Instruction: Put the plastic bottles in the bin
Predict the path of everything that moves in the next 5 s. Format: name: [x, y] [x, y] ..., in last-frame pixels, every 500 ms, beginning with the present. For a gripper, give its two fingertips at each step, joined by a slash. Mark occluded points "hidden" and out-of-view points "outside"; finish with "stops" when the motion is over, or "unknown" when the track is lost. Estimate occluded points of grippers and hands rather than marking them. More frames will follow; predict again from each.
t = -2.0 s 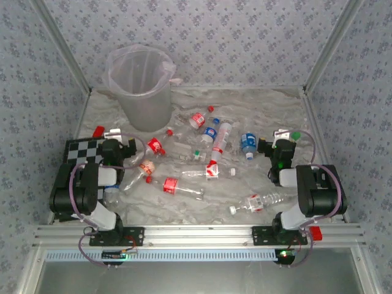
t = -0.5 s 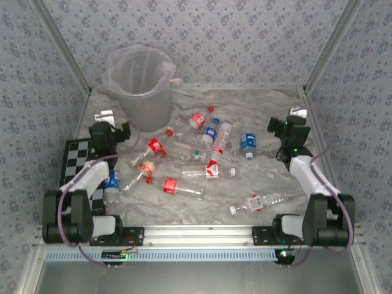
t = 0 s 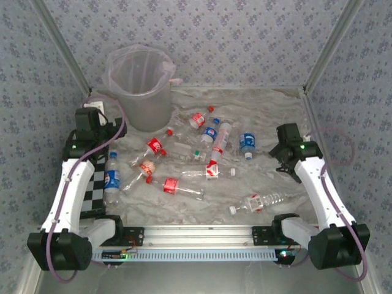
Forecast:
ribbed clear bottle with white cap: [259, 203] [259, 203] [255, 195] [235, 159] [216, 146] [207, 132] [199, 115] [184, 102] [163, 92] [141, 82] [141, 93]
robot's left gripper: [95, 127]/[120, 122] [114, 127]/[135, 124] [121, 124]/[139, 118] [178, 130]/[193, 131] [202, 134]/[217, 139] [203, 133]/[215, 136] [203, 125]/[212, 127] [172, 53]/[183, 54] [133, 44]/[144, 43] [130, 72]/[139, 72] [140, 92]/[155, 94]
robot's right gripper: [280, 155]/[298, 173] [271, 183]/[282, 202] [269, 182]/[276, 193] [245, 138]/[254, 144] [209, 120]/[218, 123] [205, 119]/[213, 121] [211, 107]/[229, 115] [240, 107]/[260, 112] [247, 132]/[268, 135] [252, 144]/[273, 151] [251, 151]/[272, 160]

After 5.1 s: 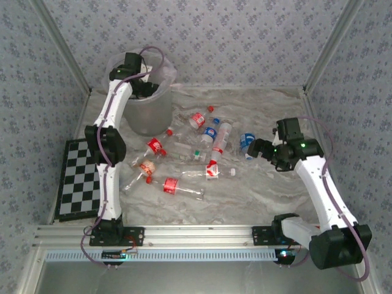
ribbed clear bottle with white cap: [142, 96] [146, 109] [146, 109] [146, 109] [146, 109] [146, 109] [146, 109] [146, 109] hidden [146, 109] hidden
blue-label bottle with white cap: [247, 139] [247, 139] [247, 139] [250, 138] [236, 137] [208, 139] [204, 137] [196, 118] [164, 78] [136, 68] [146, 93]
robot's left gripper: [139, 92]/[156, 94] [125, 66]/[148, 70] [141, 127]/[161, 126] [163, 145]/[181, 142] [184, 128]/[199, 125] [198, 136]/[211, 134] [200, 139]/[210, 137] [195, 124]/[204, 123] [154, 65]/[164, 64] [130, 51]/[140, 50] [146, 99]/[154, 101]
robot's right gripper: [252, 152]/[273, 161] [248, 152]/[271, 157] [241, 145]/[258, 146] [243, 147]/[254, 147] [235, 145]/[244, 146] [206, 157]/[213, 155] [202, 155]/[209, 153] [204, 135]/[222, 128] [229, 130]/[249, 131] [236, 128]/[256, 131] [239, 130]/[259, 133]

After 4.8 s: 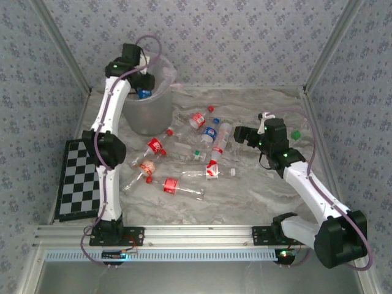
blue-label bottle with white cap: [141, 86] [152, 103] [159, 114] [159, 114] [159, 114] [159, 114] [159, 114] [159, 114] [159, 114] [159, 114] hidden
red-label cola bottle: [176, 187] [176, 187] [176, 187] [176, 187] [176, 187] [176, 187] [176, 187] [195, 154] [203, 151] [202, 149] [200, 134]
robot's left gripper: [141, 84]/[150, 85] [145, 101]/[159, 103] [134, 82]/[154, 86] [127, 100]/[152, 106] [132, 156]/[154, 154] [128, 146]/[146, 138] [130, 144]/[148, 135] [145, 133]/[160, 124] [179, 134]/[191, 129] [189, 131]/[194, 129] [187, 119]/[192, 117]
robot's right gripper: [238, 129]/[259, 132] [239, 131]/[259, 134] [238, 135]/[257, 140] [231, 134]/[251, 136] [199, 182]/[210, 165] [190, 198]/[195, 182] [189, 197]/[192, 187] [208, 170]/[213, 162] [211, 168]/[217, 162] [209, 167]/[215, 161] [211, 159]/[229, 144]

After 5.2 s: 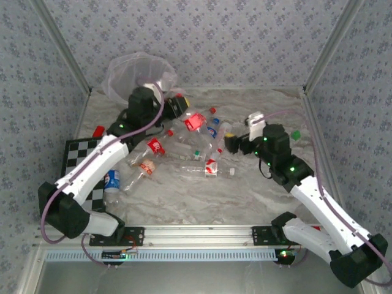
translucent bin with plastic liner: [141, 94] [141, 94] [141, 94] [137, 99] [132, 106] [136, 108] stops
red-label cola bottle: [198, 126] [151, 72] [129, 73] [129, 93] [134, 113] [139, 113] stops
clear bottle with red and white label: [206, 170] [206, 170] [206, 170] [206, 170] [206, 170] [207, 170] [207, 170] [207, 170] [207, 170] [207, 166] [211, 156]
orange-label bottle with red cap: [143, 171] [143, 171] [143, 171] [145, 173] [149, 176] [160, 186] stops
red-label cola bottle: [151, 149] [151, 149] [151, 149] [152, 151] [154, 154] [158, 158] stops
robot's left gripper: [182, 104]/[187, 102] [131, 39]/[136, 36] [103, 41]/[111, 39] [130, 77]/[137, 78] [133, 94]/[140, 95] [137, 96]/[143, 96] [131, 91]/[150, 92] [129, 92]/[152, 95] [143, 153]/[161, 151] [146, 147]/[163, 145] [172, 138]/[185, 136]
robot's right gripper: [227, 135]/[249, 126] [236, 133]/[258, 132] [240, 132]/[262, 132] [240, 133]/[263, 133] [241, 133]/[263, 133] [242, 133]/[264, 133] [238, 137]/[260, 137] [221, 162]/[237, 148] [219, 182]/[226, 166] [219, 177]/[224, 167] [224, 157]/[233, 152]

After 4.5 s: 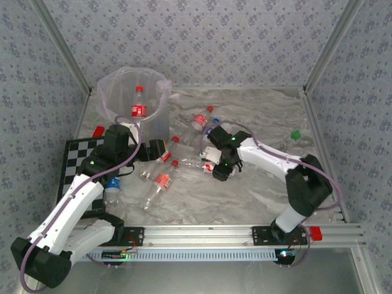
translucent bin with plastic liner: [137, 108] [137, 108] [137, 108] [137, 108] [137, 108] [137, 108] [137, 108] [140, 108] [148, 106] stops
red-label cola bottle: [139, 113] [139, 113] [139, 113] [139, 113] [139, 113] [139, 113] [136, 113] [138, 113] [147, 111] stops
clear bottle with red and white label: [207, 166] [211, 156] [215, 145] [213, 128] [185, 85] [130, 65] [140, 101] [149, 108] [156, 108] stops
robot's left gripper: [146, 147]/[163, 145] [174, 138]/[188, 136] [207, 128]/[219, 128] [213, 119]/[221, 119] [178, 70]/[187, 71] [114, 51]/[125, 49] [138, 93]/[147, 92] [153, 105]/[163, 105] [165, 102]/[176, 101] [151, 92]/[171, 95] [88, 110]/[114, 105]
robot's right gripper: [219, 176]/[224, 166] [223, 158]/[232, 153] [216, 157]/[224, 153] [211, 160]/[228, 150] [228, 154]/[247, 146] [228, 156]/[247, 150] [229, 159]/[248, 152] [230, 160]/[249, 154] [233, 161]/[254, 156] [233, 161]/[253, 157] [229, 157]/[249, 153]

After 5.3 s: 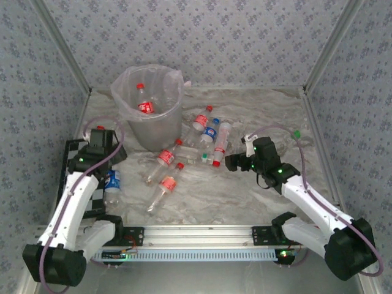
translucent bin with plastic liner: [150, 106] [150, 106] [150, 106] [150, 106] [150, 106] [150, 106] [150, 106] [151, 105] [154, 104] [159, 104] [159, 104]
red-label cola bottle: [147, 110] [147, 110] [147, 110] [147, 110] [147, 110] [147, 110] [146, 111] [147, 109] [150, 106] [156, 107] [156, 107]
blue-label bottle with blue cap: [112, 180] [112, 180] [112, 172] [112, 161] [109, 93] [124, 87] [145, 96] [159, 102] [164, 105] stops
robot's left gripper: [98, 159]/[118, 151] [105, 171]/[121, 162] [113, 170]/[123, 163] [105, 152]/[114, 145] [91, 77]/[102, 72] [146, 71]/[155, 69] [146, 85]/[162, 81] [151, 85]/[160, 83] [164, 99]/[171, 97] [170, 98]/[179, 97] [155, 88]/[172, 88]
robot's right gripper: [228, 157]/[248, 153] [230, 156]/[251, 152] [231, 157]/[252, 152] [229, 151]/[249, 146] [212, 134]/[229, 125] [217, 138]/[235, 129] [217, 141]/[235, 133] [220, 142]/[239, 134] [224, 145]/[243, 138] [229, 146]/[249, 141] [225, 143]/[243, 145]

